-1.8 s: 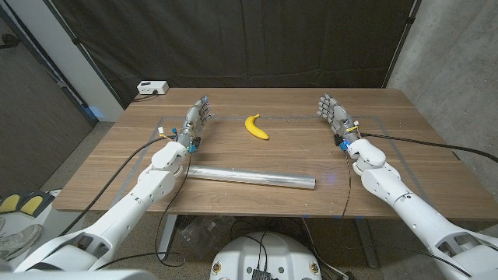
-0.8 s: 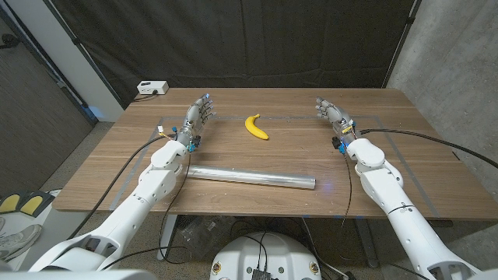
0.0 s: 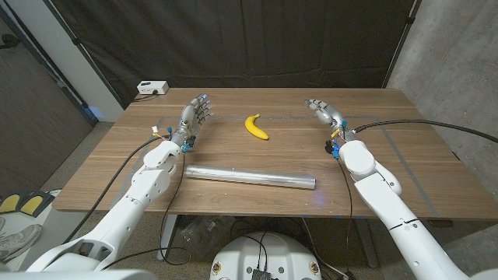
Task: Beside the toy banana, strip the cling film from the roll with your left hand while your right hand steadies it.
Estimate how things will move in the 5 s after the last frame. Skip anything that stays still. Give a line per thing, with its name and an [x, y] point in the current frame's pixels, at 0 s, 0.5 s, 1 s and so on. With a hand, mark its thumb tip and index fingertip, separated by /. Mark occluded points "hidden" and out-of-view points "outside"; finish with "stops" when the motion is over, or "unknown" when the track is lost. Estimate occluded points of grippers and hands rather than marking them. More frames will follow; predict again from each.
left robot hand: [201, 96]/[206, 96] [199, 97]/[206, 96] [199, 98]/[208, 97] [203, 99]/[211, 99] [207, 100]/[215, 99] [210, 101]/[219, 99] [213, 99]/[221, 98] [215, 98]/[223, 97] stops
right robot hand: [308, 103]/[305, 100] [297, 103]/[304, 100] [287, 107]/[298, 100] [279, 115]/[290, 107] [271, 123]/[282, 114] [262, 133]/[275, 121] [257, 142]/[269, 129] [254, 152]/[266, 139] [253, 163]/[265, 148] [255, 171]/[265, 155] [257, 179]/[266, 163]

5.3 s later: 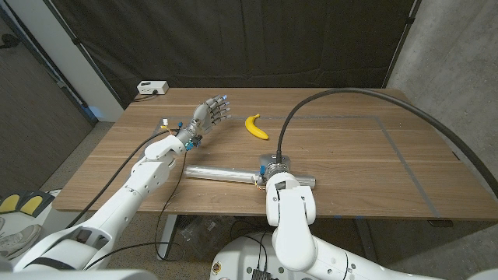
cling film roll: [251, 177] [251, 177] [251, 177] [251, 176] [252, 173] [253, 170] [256, 162] [263, 156] [270, 154] [274, 150] [274, 145]
left robot hand: [219, 96]/[226, 97] [219, 96]/[228, 97] [220, 96]/[229, 97] [220, 96]/[229, 98] [219, 95]/[228, 98] [218, 95]/[227, 97] [218, 95]/[226, 96] [216, 93]/[225, 95] [211, 89]/[221, 91] stops
right robot hand: [256, 181]/[265, 166] [252, 183]/[259, 170] [252, 182]/[256, 171] [252, 180]/[256, 171] [252, 178]/[255, 170] [252, 173]/[255, 166] [253, 165]/[258, 159] [258, 158]/[266, 153] [264, 153]/[274, 149] [266, 147]/[277, 144] [267, 144]/[279, 141]

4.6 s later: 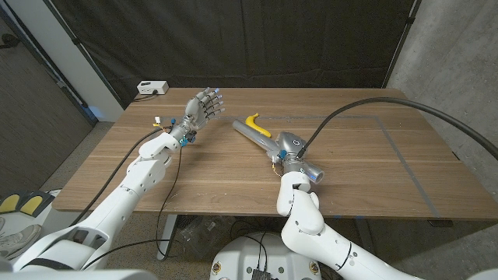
cling film roll: [275, 149] [274, 144] [274, 138] [275, 131] [277, 127] [278, 124] [278, 119] [278, 114] stops
left robot hand: [209, 88]/[219, 89] [210, 88]/[220, 90] [210, 89]/[220, 91] [210, 88]/[219, 90] [210, 87]/[220, 89] [211, 87]/[221, 89] [213, 87]/[222, 89] [216, 87]/[223, 89] [217, 86]/[225, 88] [221, 84]/[233, 87] [226, 85]/[239, 87]
right robot hand: [266, 145]/[278, 143] [268, 144]/[279, 140] [270, 142]/[281, 135] [272, 137]/[283, 132] [272, 132]/[284, 131] [274, 127]/[283, 128] [274, 122]/[280, 126] [275, 117]/[276, 124] [274, 114]/[272, 121] stops

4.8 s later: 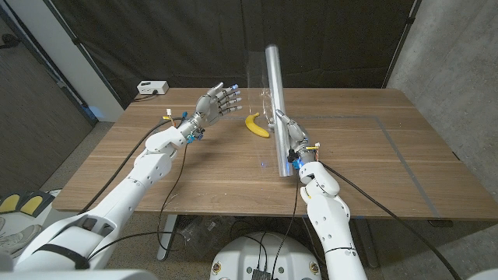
cling film roll: [279, 111] [273, 110] [268, 109] [263, 109] [260, 111] [259, 112] [260, 115] [260, 123] [259, 131] [261, 135] [264, 136]
left robot hand: [223, 83]/[237, 86] [231, 87]/[242, 88] [239, 90]/[246, 90] [244, 93]/[247, 91] [245, 96]/[241, 92] [246, 98]/[240, 95] [246, 101]/[242, 99] [247, 104]/[243, 101] [244, 107]/[240, 104] [242, 107]/[237, 104] [240, 102]/[235, 100]
right robot hand: [277, 110]/[272, 120] [271, 110]/[266, 119] [265, 110]/[260, 117] [260, 110]/[255, 118] [258, 111]/[252, 121] [260, 109]/[250, 120] [262, 107]/[248, 118] [263, 107]/[247, 119] [265, 107]/[247, 120] [265, 108]/[250, 119] [267, 109]/[253, 118]

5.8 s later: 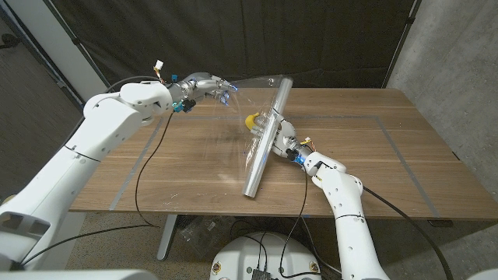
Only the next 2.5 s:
left robot hand: [237, 89]/[232, 88] [239, 81]/[234, 80] [239, 68]/[234, 68] [238, 57]/[233, 57] [236, 48]/[231, 49] [234, 46]/[230, 47]

